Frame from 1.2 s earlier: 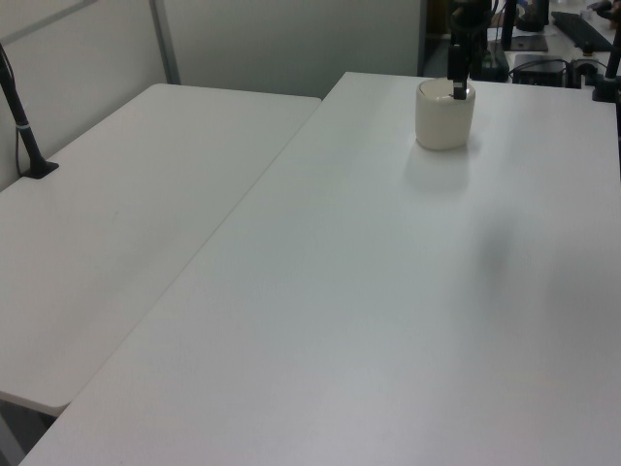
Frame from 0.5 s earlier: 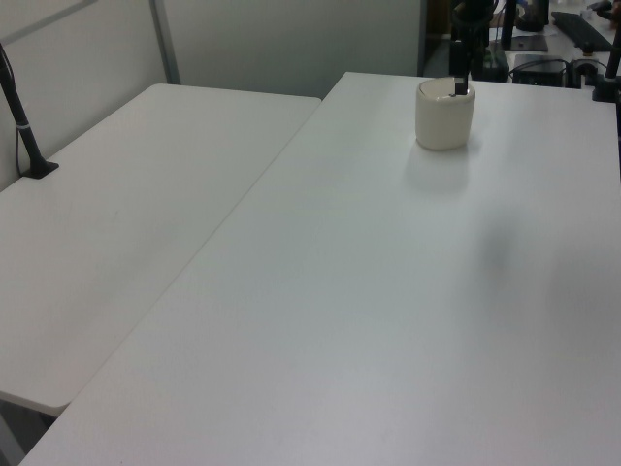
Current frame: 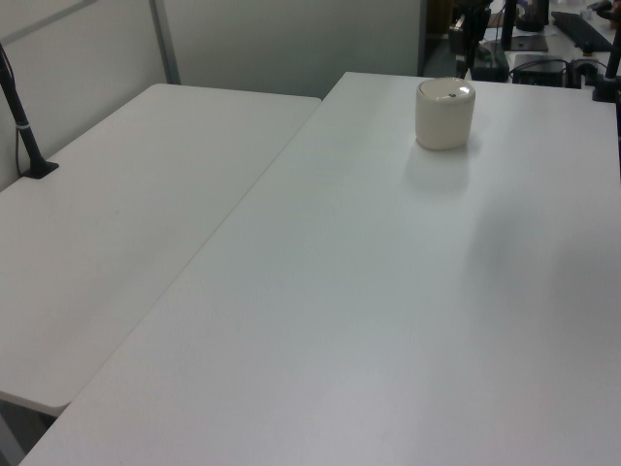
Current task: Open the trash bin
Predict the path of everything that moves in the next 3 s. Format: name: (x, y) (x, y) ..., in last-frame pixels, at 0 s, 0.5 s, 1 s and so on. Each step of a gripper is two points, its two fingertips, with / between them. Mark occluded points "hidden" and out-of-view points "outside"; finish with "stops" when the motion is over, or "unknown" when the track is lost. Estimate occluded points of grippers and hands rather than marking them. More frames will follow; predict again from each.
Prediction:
gripper: (469, 67)/(463, 72) (464, 48)/(464, 48) (469, 47)/(469, 47) (459, 76)/(459, 76) (455, 89)/(455, 89) (456, 78)/(456, 78) (464, 81)/(459, 84)

